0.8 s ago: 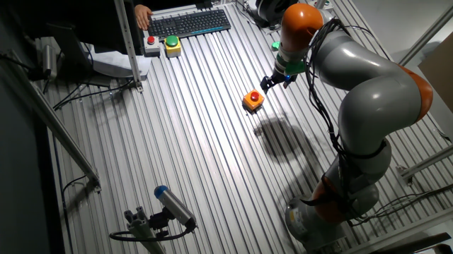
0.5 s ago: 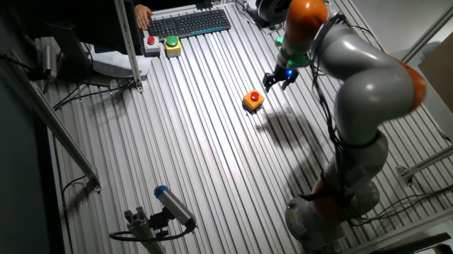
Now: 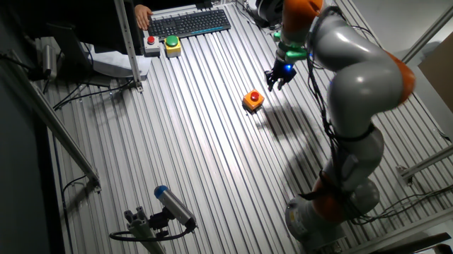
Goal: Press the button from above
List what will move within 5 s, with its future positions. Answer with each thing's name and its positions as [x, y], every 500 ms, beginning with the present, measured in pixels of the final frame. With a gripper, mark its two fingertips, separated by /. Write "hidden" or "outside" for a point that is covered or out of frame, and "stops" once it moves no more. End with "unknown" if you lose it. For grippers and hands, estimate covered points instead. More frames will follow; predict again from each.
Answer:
gripper: [269, 90]/[277, 89] [271, 89]/[272, 88] [271, 88]/[271, 88] [272, 86]/[272, 86] [271, 89]/[271, 89] [267, 91]/[267, 91] [265, 91]/[265, 91] stops

